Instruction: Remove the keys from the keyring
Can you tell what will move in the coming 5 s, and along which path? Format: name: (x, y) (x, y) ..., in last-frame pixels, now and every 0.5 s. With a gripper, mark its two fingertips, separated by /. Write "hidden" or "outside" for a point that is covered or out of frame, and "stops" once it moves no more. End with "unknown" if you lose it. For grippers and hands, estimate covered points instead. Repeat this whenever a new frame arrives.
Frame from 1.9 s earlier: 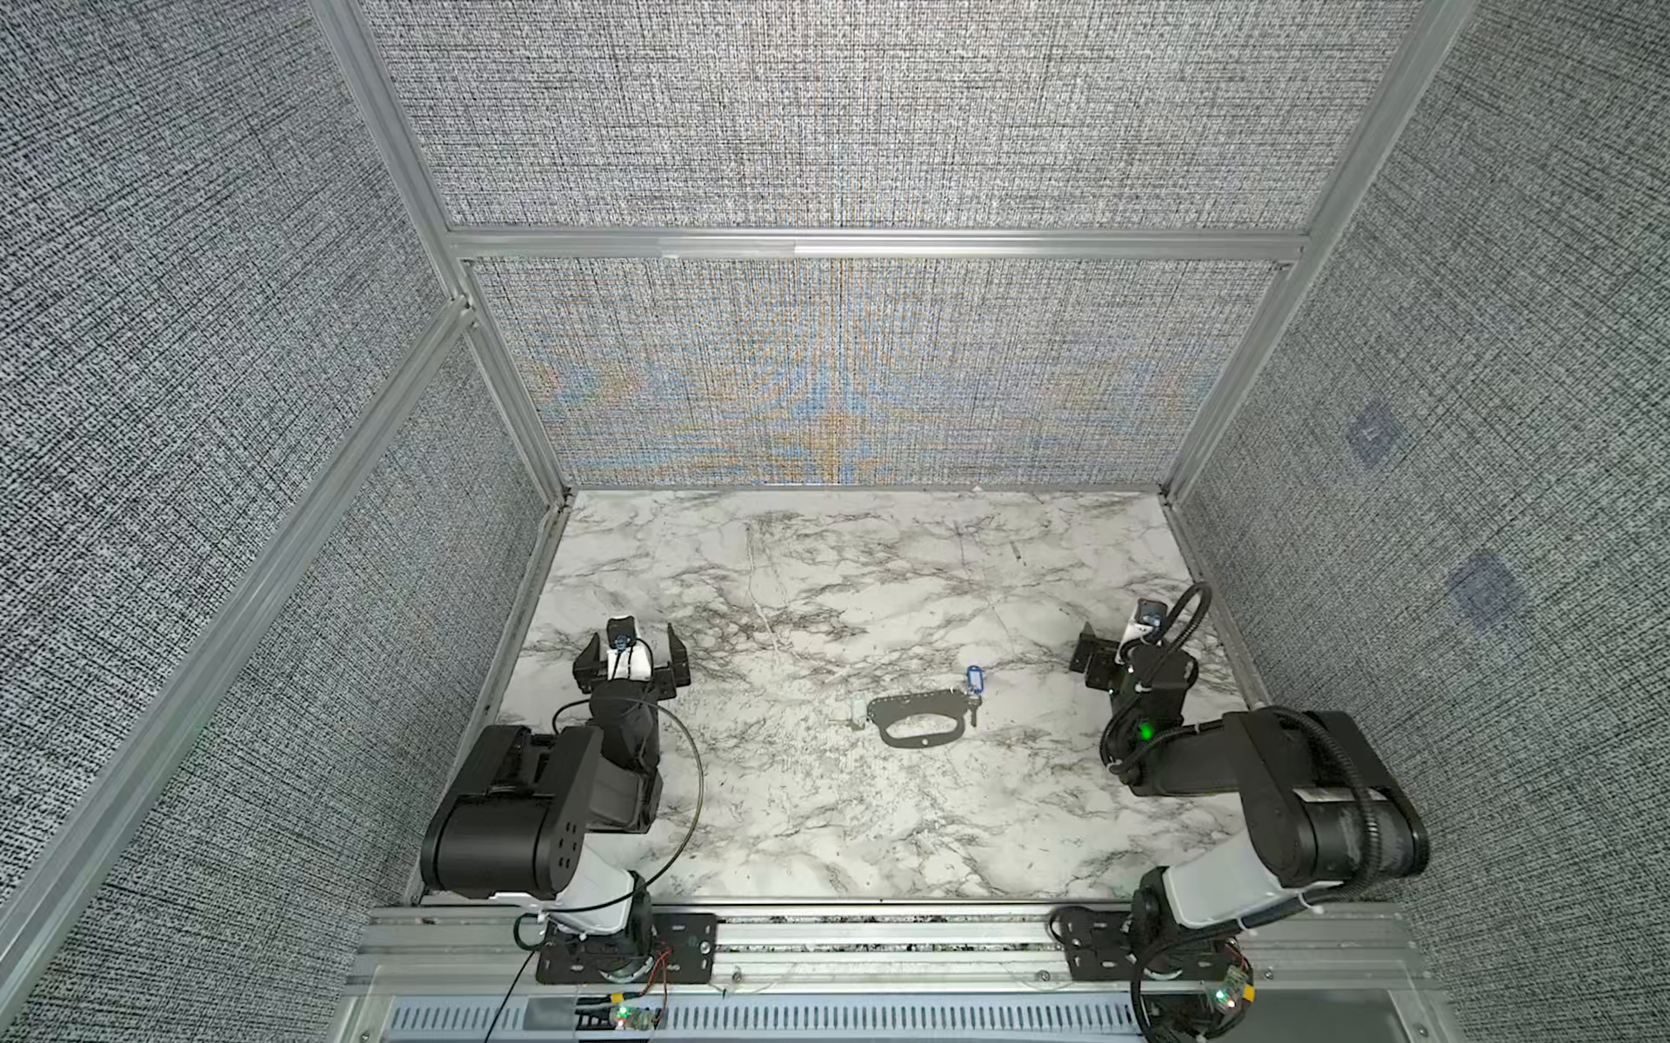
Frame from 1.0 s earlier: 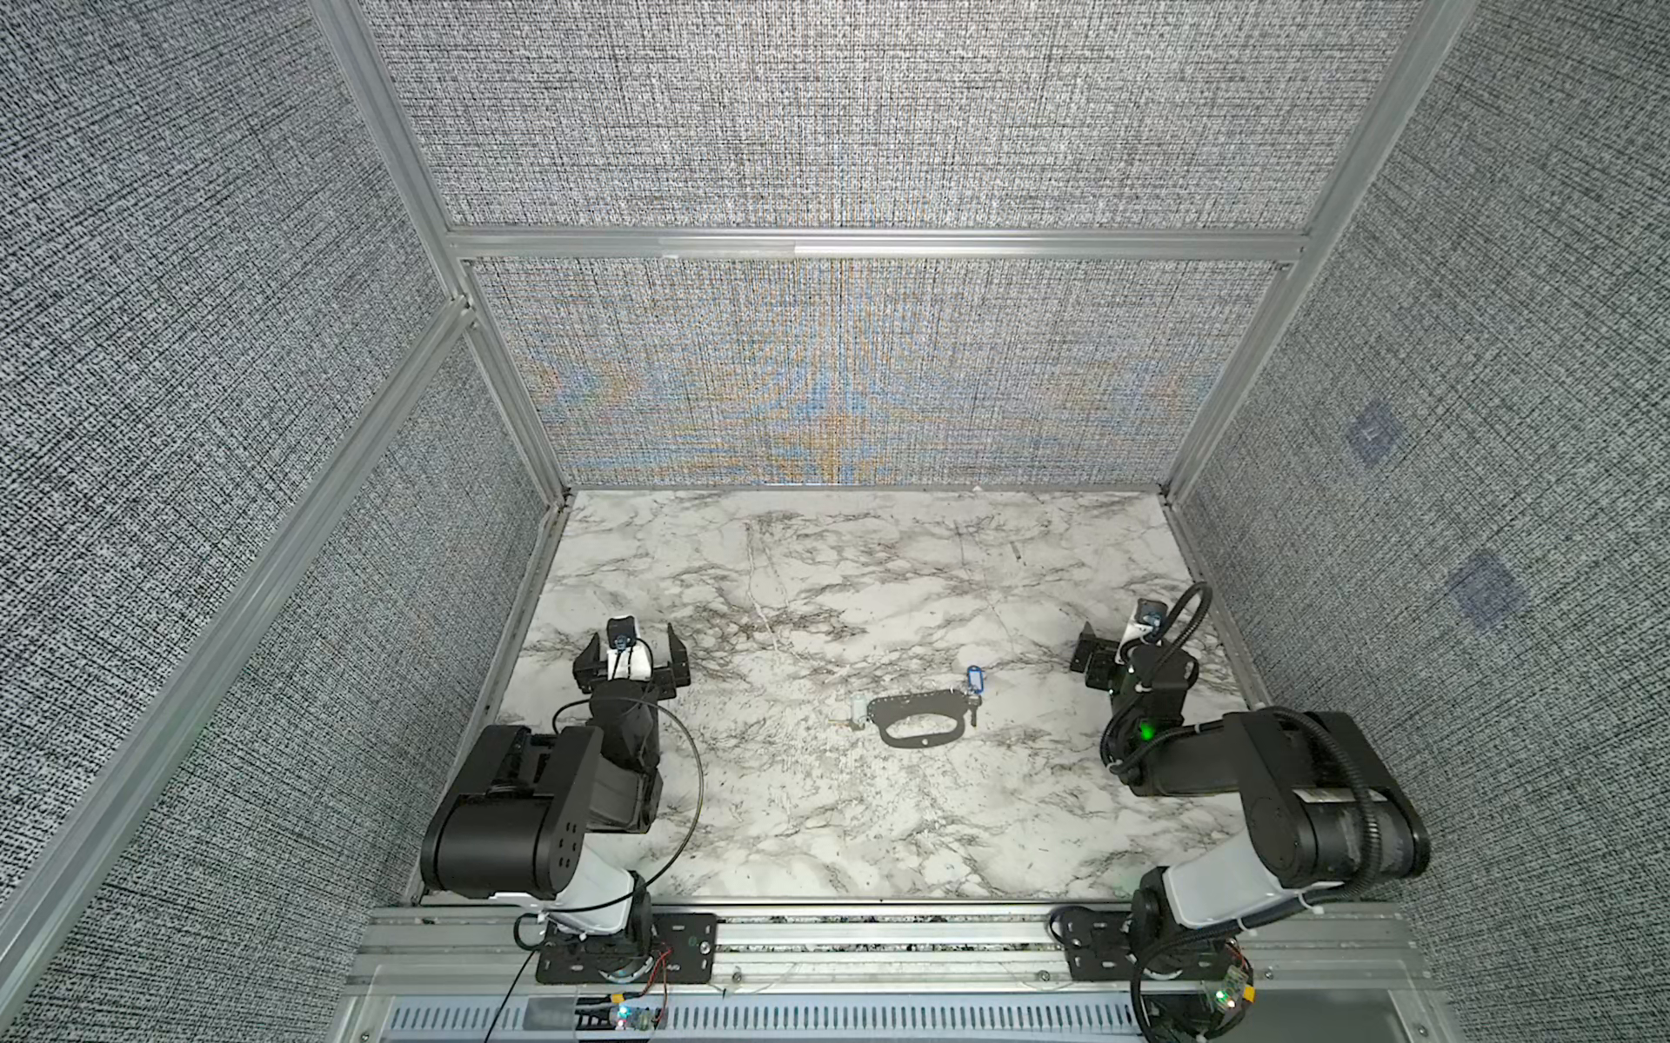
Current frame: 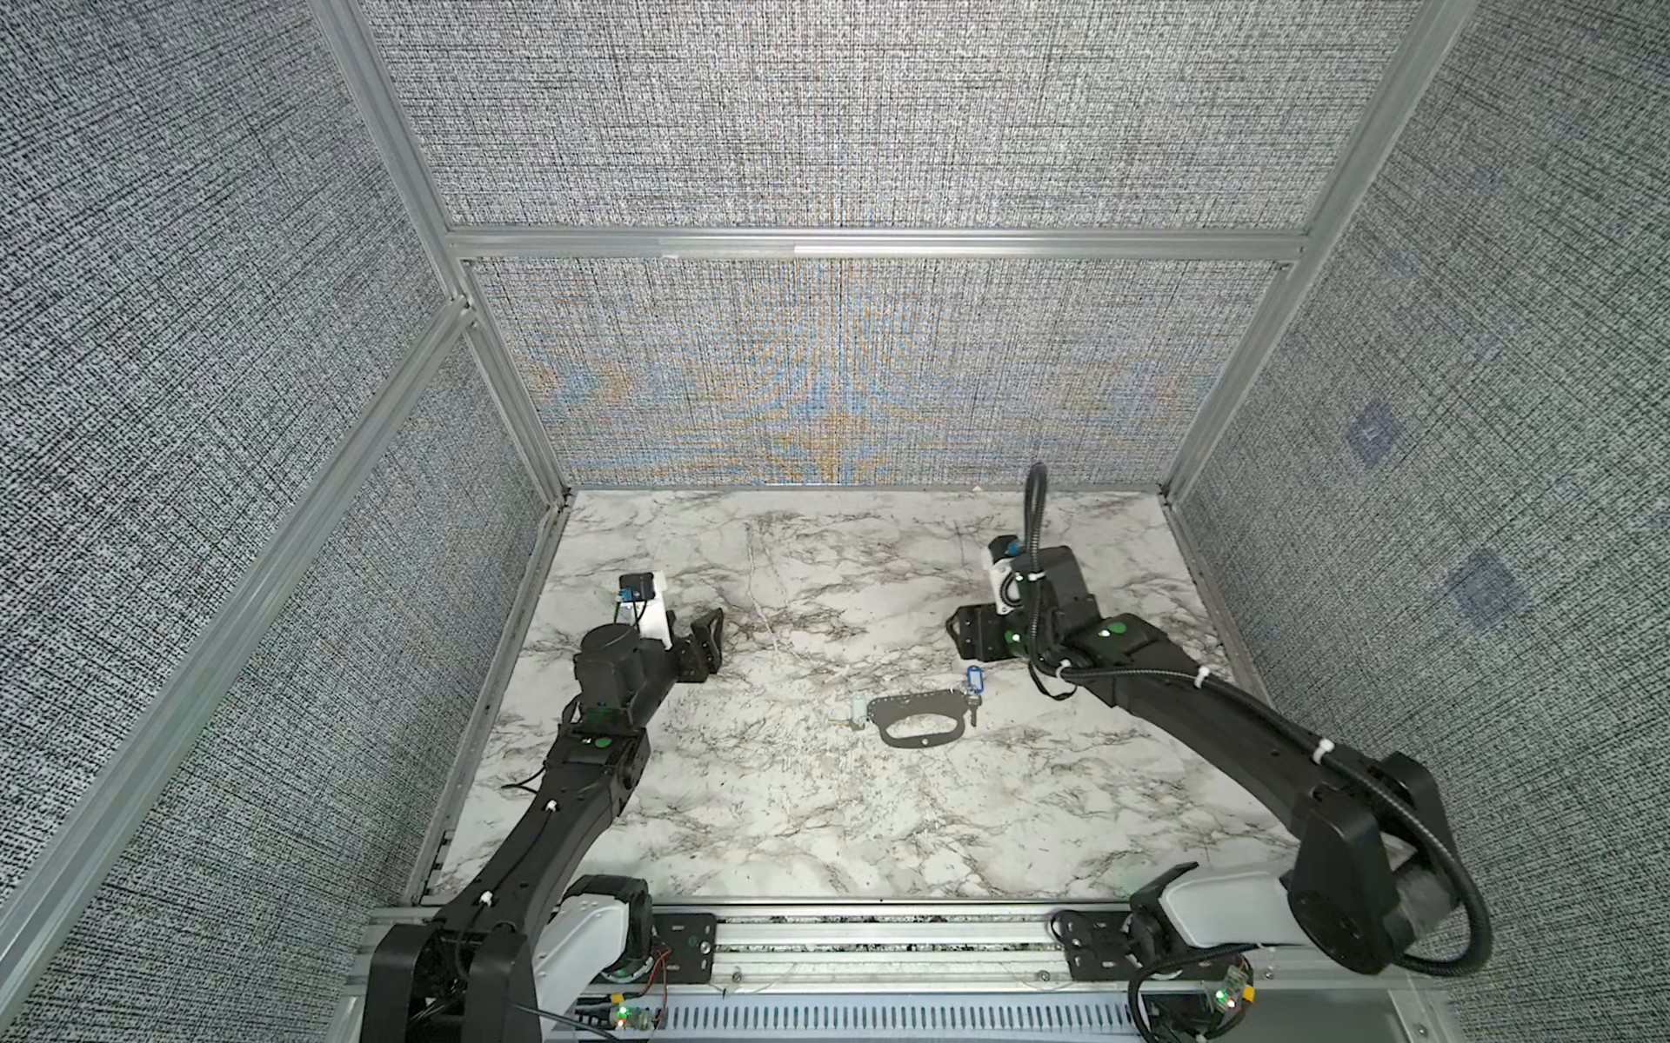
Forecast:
key with blue tag: (973, 691) (973, 691) (973, 691) (973, 691) (973, 691) (973, 691) (973, 691) (969, 686) (942, 666) (928, 710) (911, 755)
robot's left gripper: (676, 614)/(720, 613) (724, 647)/(757, 647) (721, 658)/(756, 656) (718, 661)/(754, 659) (716, 664)/(753, 662) (717, 663)/(754, 662) (717, 664)/(754, 663) (717, 663)/(753, 662) (717, 655)/(752, 654) (736, 623)/(766, 633) (792, 658)/(804, 681)
robot's right gripper: (949, 624)/(995, 619) (874, 697)/(910, 691) (852, 713)/(888, 706) (838, 715)/(873, 707) (838, 706)/(869, 695) (846, 714)/(864, 706) (860, 715)/(871, 710) (863, 716)/(866, 714) (865, 696)/(865, 696) (878, 673)/(878, 673) (891, 682)/(891, 681)

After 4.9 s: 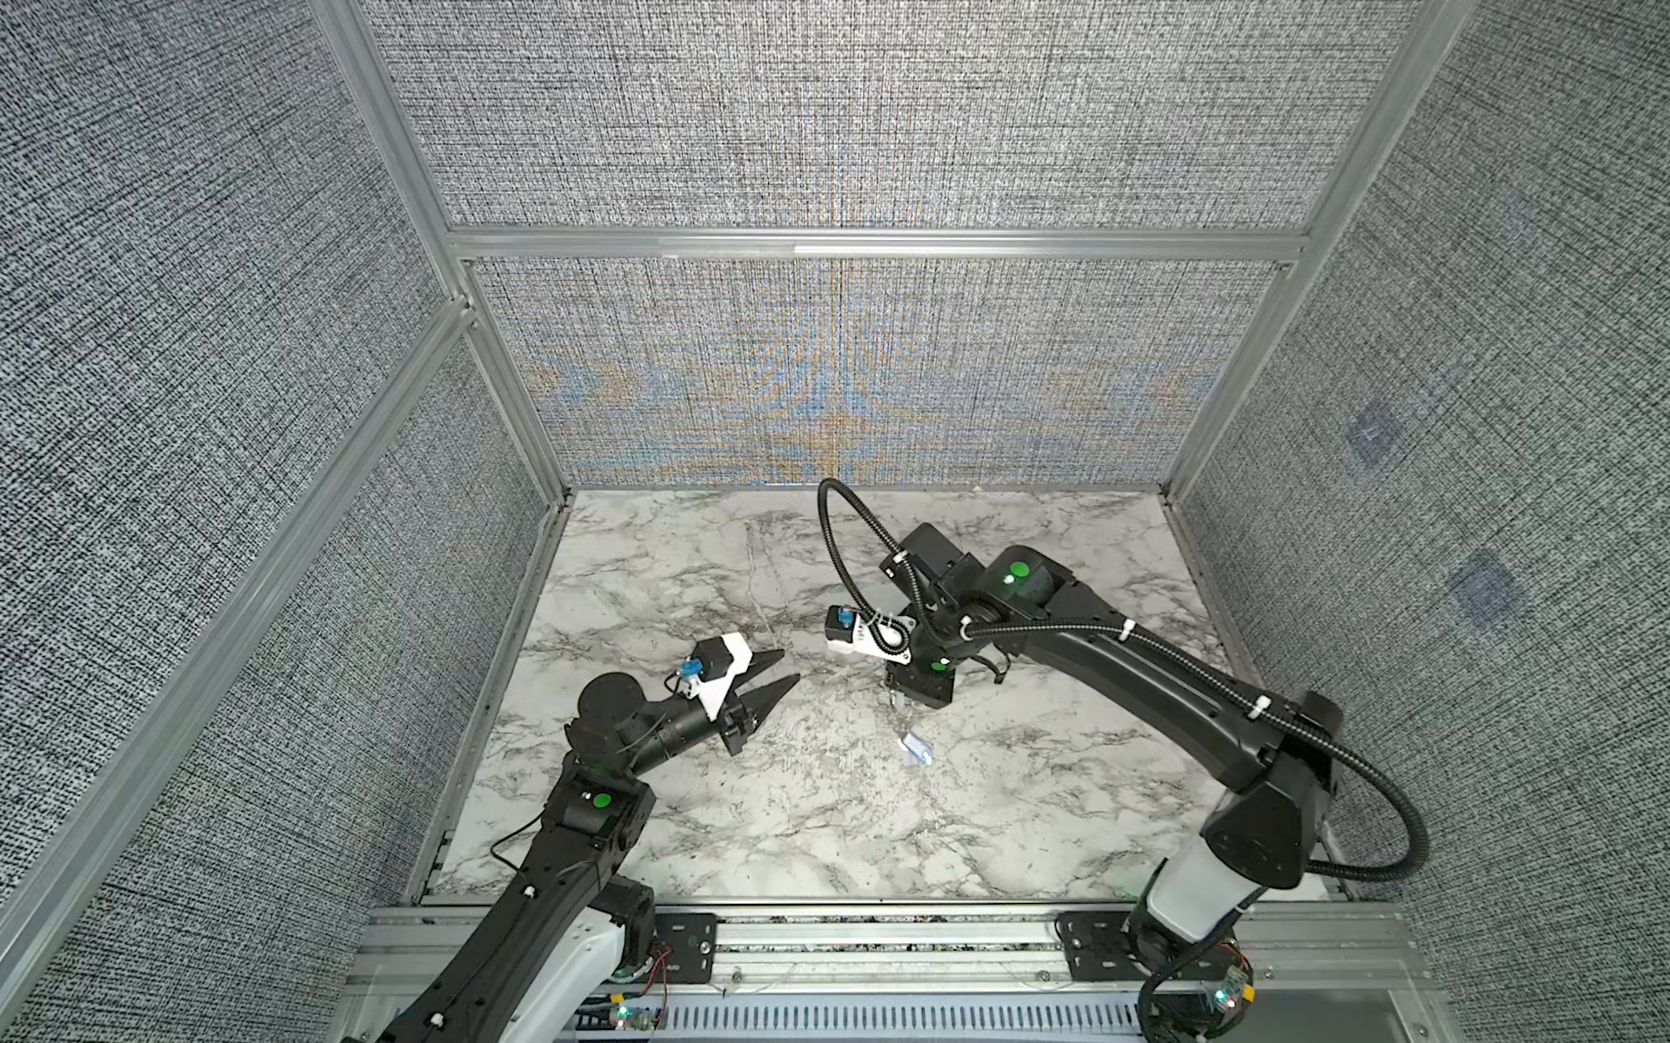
key with blue tag: (916, 748) (879, 798) (884, 781) (877, 759) (881, 754) (885, 787) (875, 780) (878, 766) (889, 790) (880, 770) (877, 759)
robot's left gripper: (784, 653)/(797, 675) (834, 669)/(842, 694) (861, 663)/(865, 679) (872, 670)/(876, 686) (879, 686)/(879, 686) (882, 690)/(882, 690) (884, 695)/(884, 695) stops

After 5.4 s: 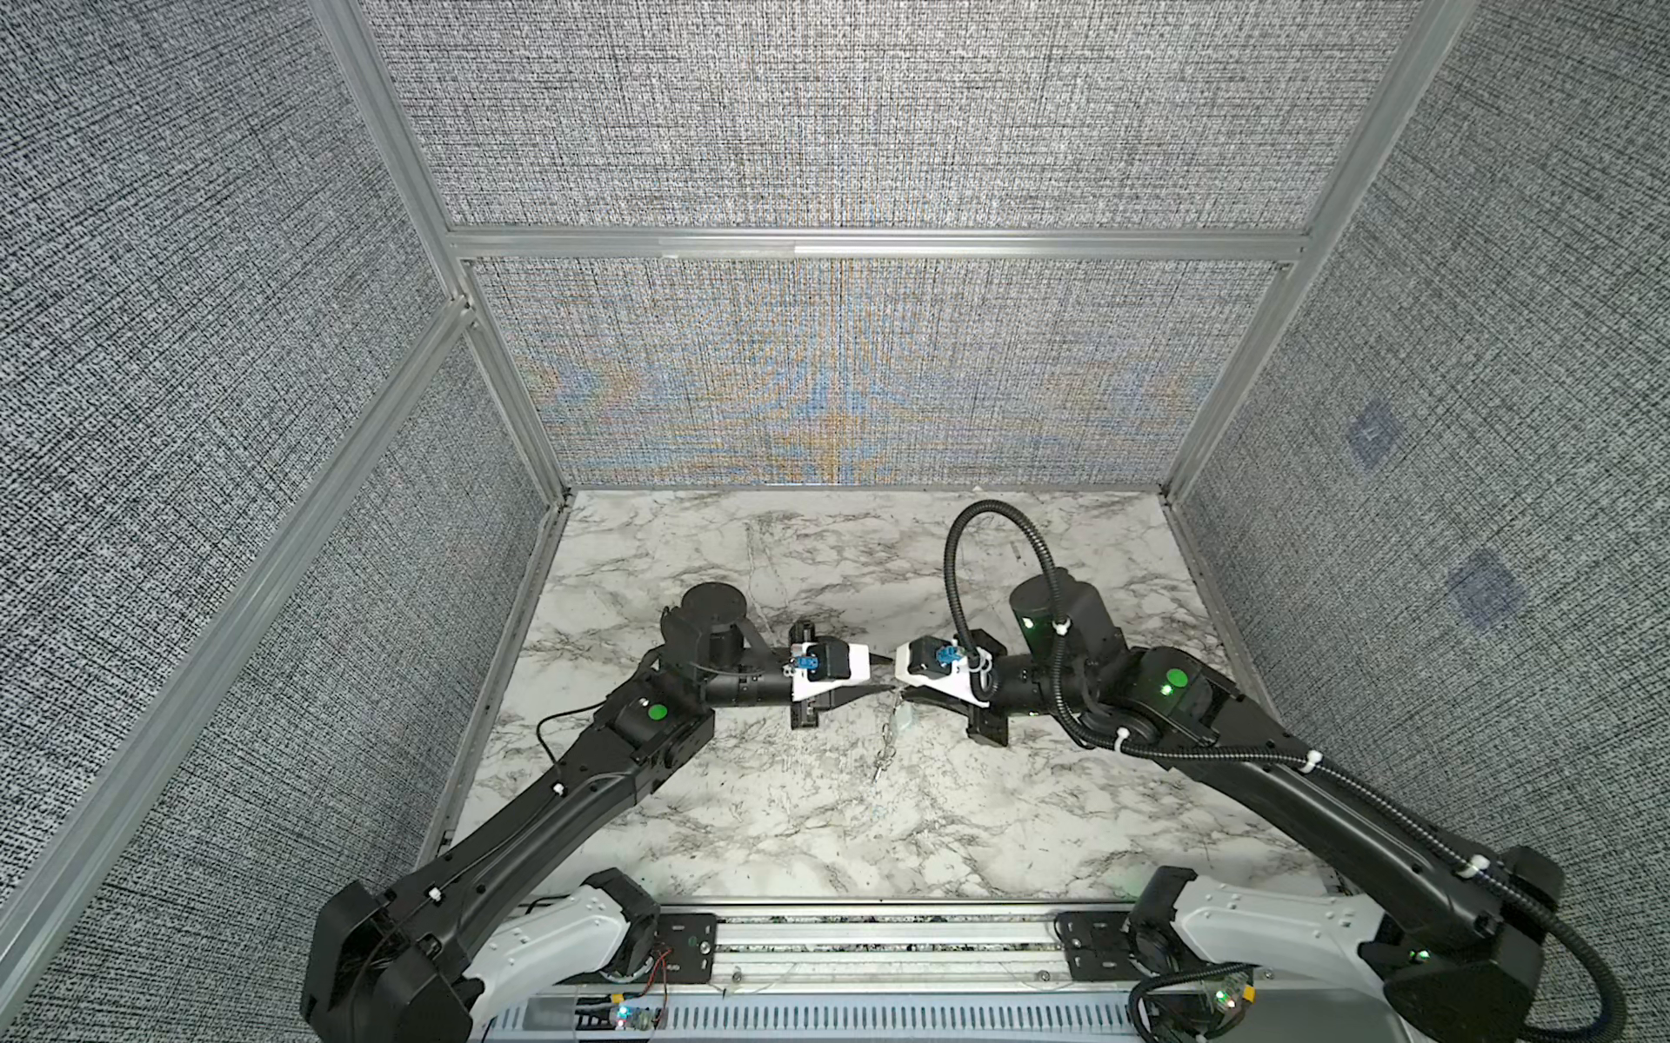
grey metal keyring plate: (887, 714) (891, 720) (889, 720) (887, 718) (896, 709) (903, 698) (892, 693) (882, 691) (883, 686) stops
key with blue tag: (879, 764) (882, 770) (881, 771) (878, 766) (892, 760) (900, 751) (881, 747) (861, 750) (865, 742) stops
robot's left gripper: (891, 662)/(892, 685) (902, 680)/(901, 694) (904, 686)/(903, 692) (900, 690)/(900, 690) (899, 674)/(899, 674) (901, 668)/(901, 668) (898, 659)/(898, 659) (898, 652)/(898, 652) (894, 646)/(894, 646) stops
robot's right gripper: (905, 694)/(905, 694) (905, 699)/(905, 699) (905, 699)/(905, 698) (913, 698)/(915, 680) (921, 701)/(929, 671) (902, 703)/(913, 665) (894, 694)/(909, 654) (897, 683)/(915, 645) stops

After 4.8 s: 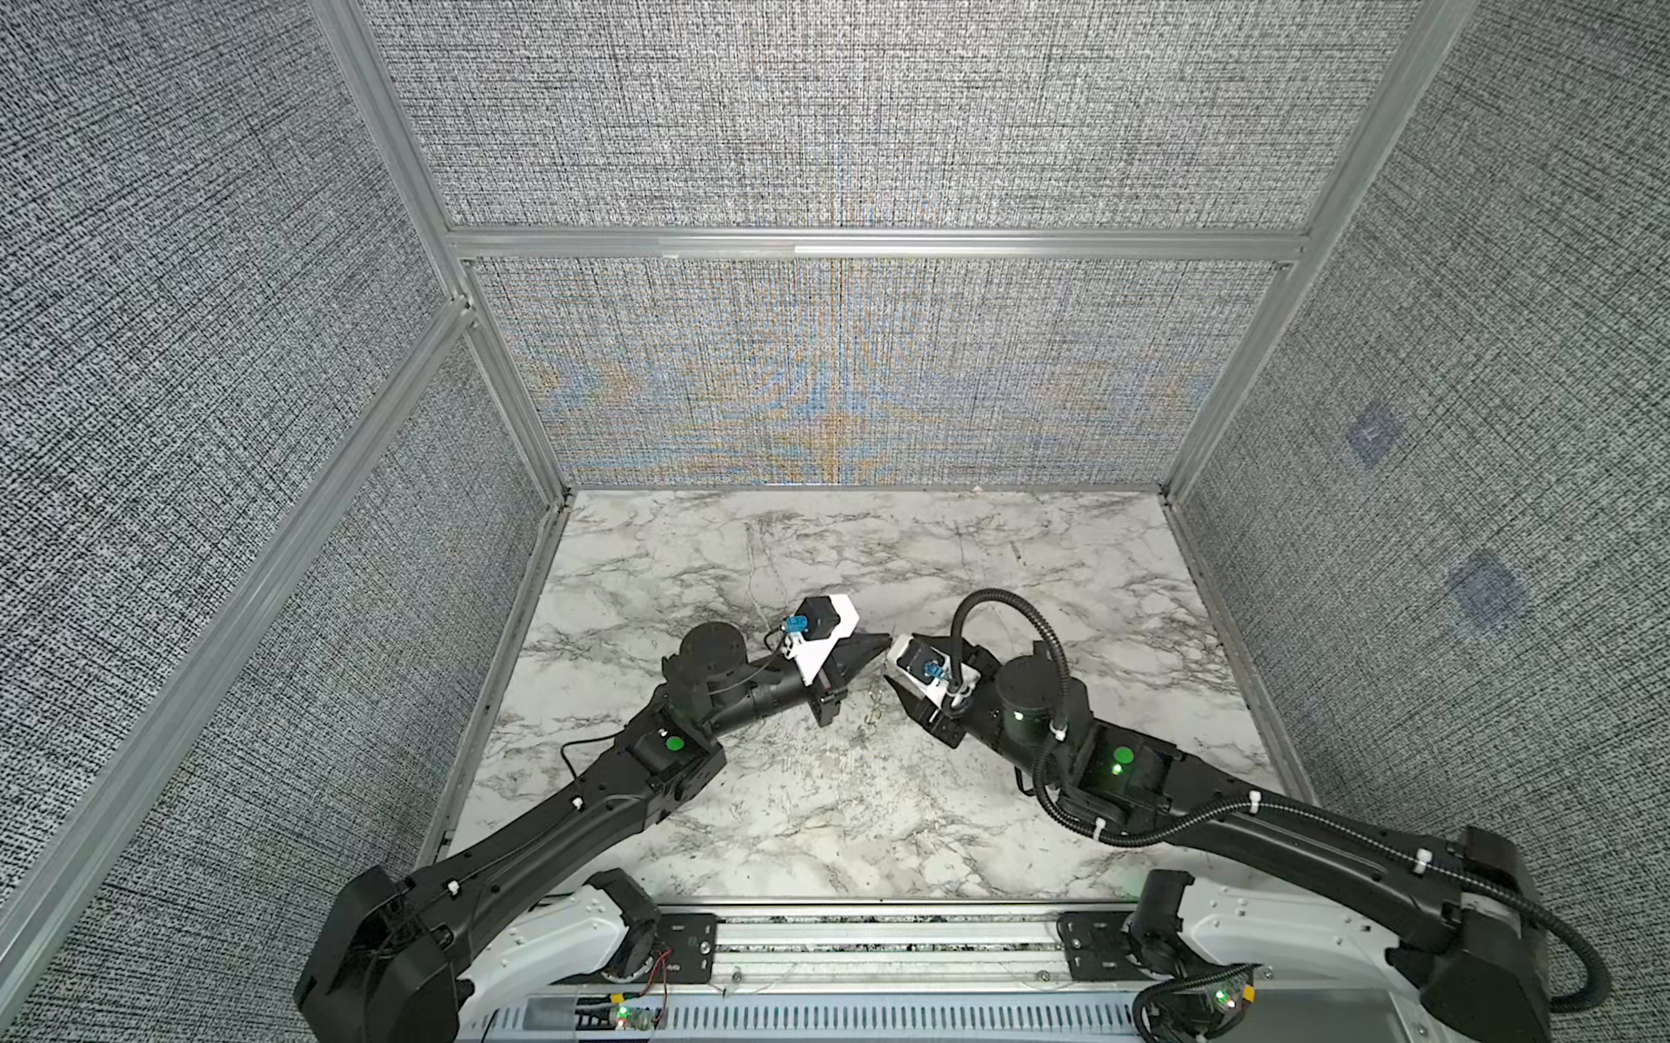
robot's right gripper: (888, 674)/(914, 637) (887, 663)/(915, 629) (900, 654)/(926, 625) (883, 668)/(906, 640) (880, 665)/(899, 643) (885, 652)/(912, 625) (890, 659)/(917, 633) (877, 663)/(898, 638) (887, 647)/(892, 640) (902, 641)/(903, 640) (914, 631)/(915, 629)

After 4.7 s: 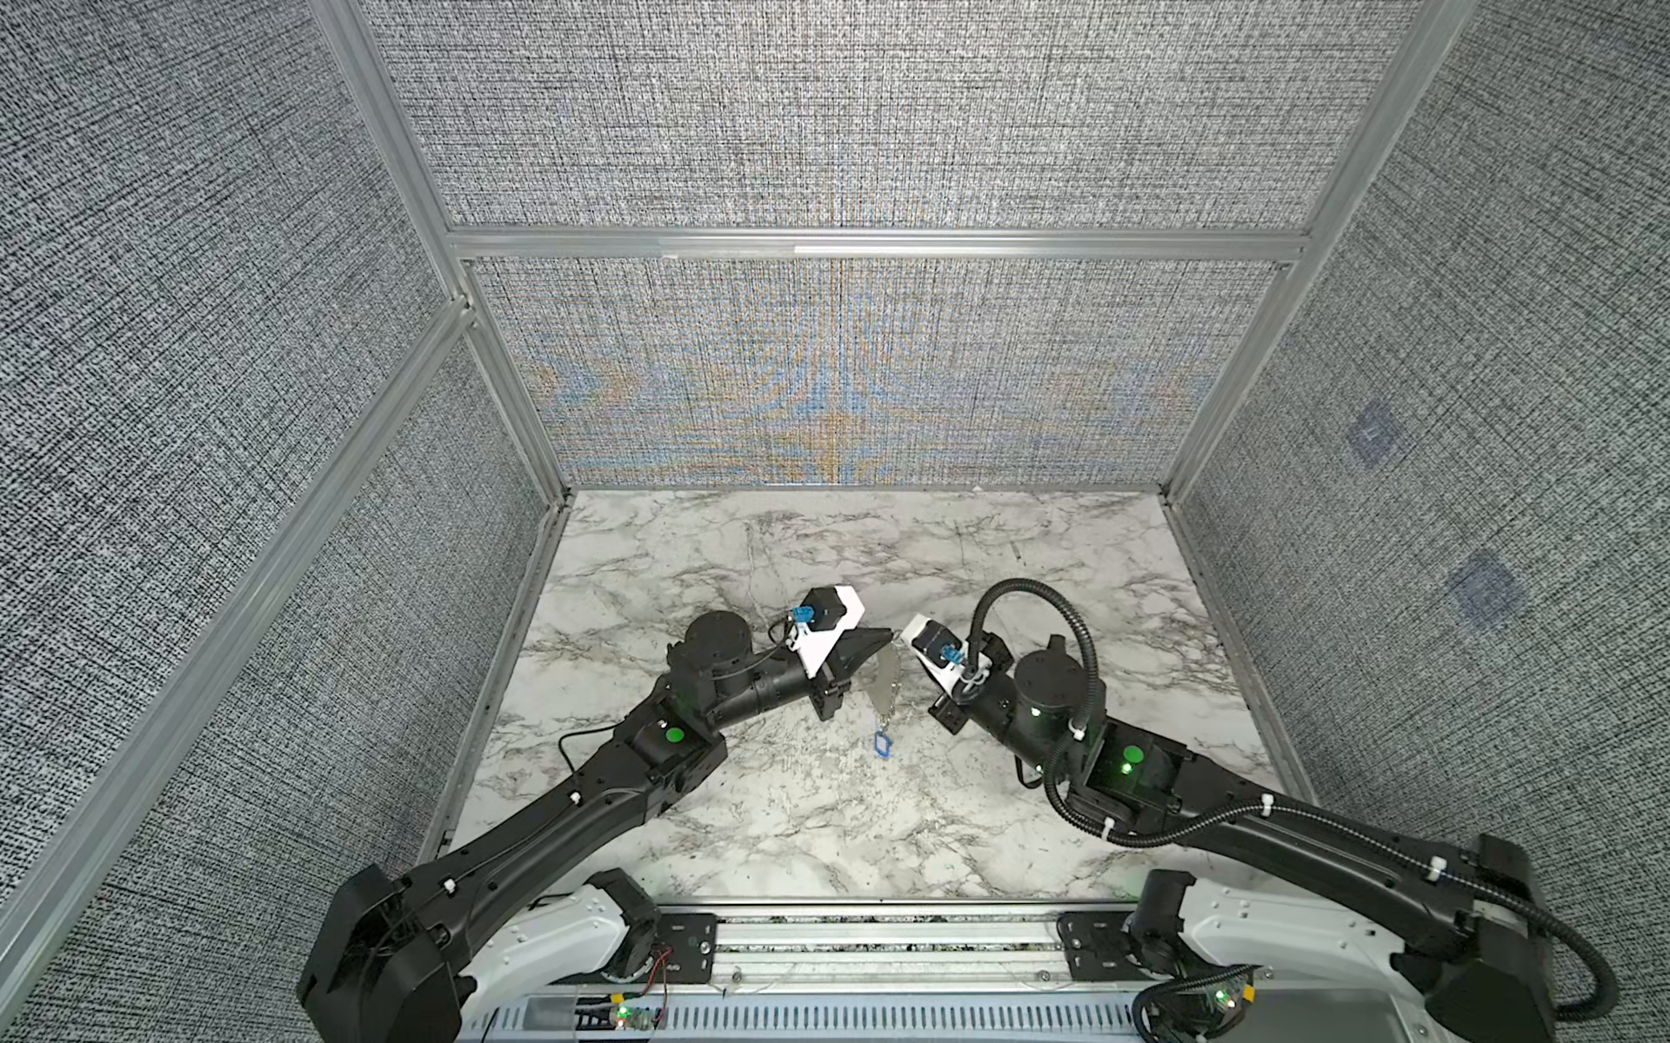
robot's right gripper: (907, 636)/(908, 635) (915, 633)/(916, 632) (921, 643)/(922, 641) (920, 654)/(921, 652) (918, 651)/(918, 649) (914, 644)/(915, 643) (921, 655)/(936, 628) (945, 637)/(956, 611) (938, 648)/(943, 631) (927, 660)/(929, 644) (923, 664)/(925, 649)

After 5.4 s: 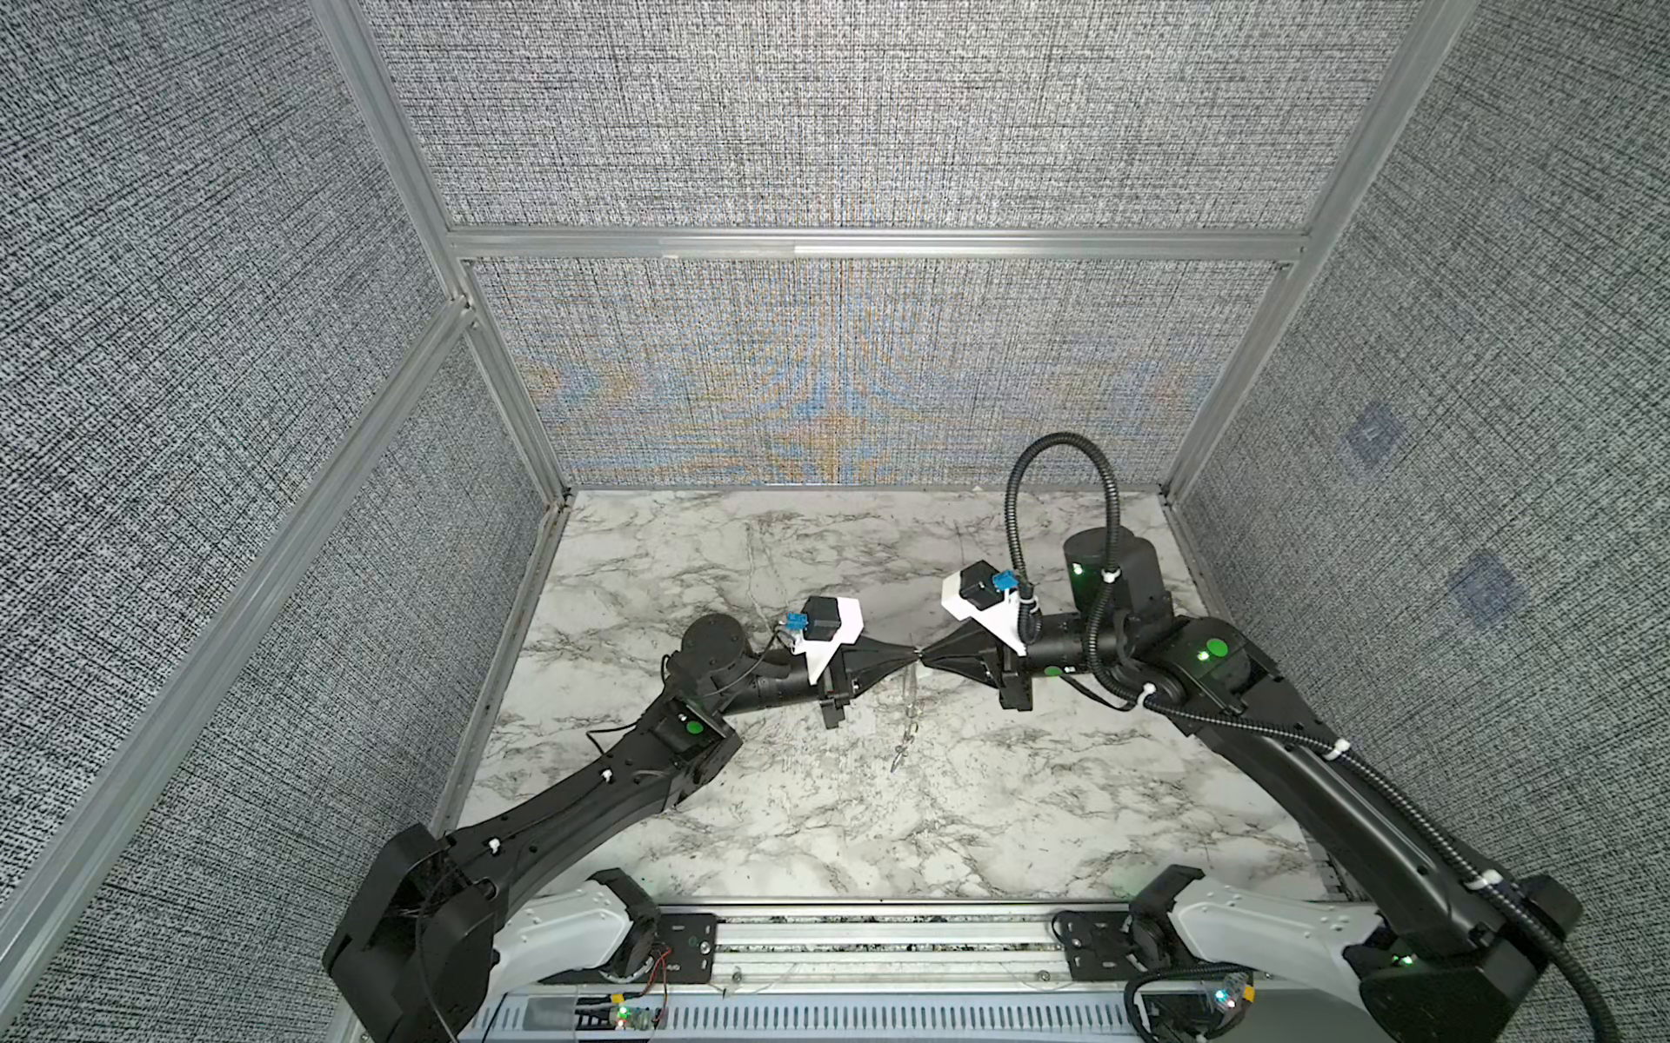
robot's left gripper: (915, 653)/(915, 653) (905, 612)/(912, 632) (919, 630)/(921, 649) (931, 643)/(931, 659) stops
robot's right gripper: (922, 658)/(923, 656) (926, 657)/(927, 657) (935, 667)/(935, 667) (936, 675)/(936, 674) (936, 673)/(936, 673) (936, 672)/(936, 671) (936, 671)/(936, 671) (944, 675)/(949, 659) (948, 672)/(958, 645) (937, 664)/(943, 644) (946, 662)/(946, 660)

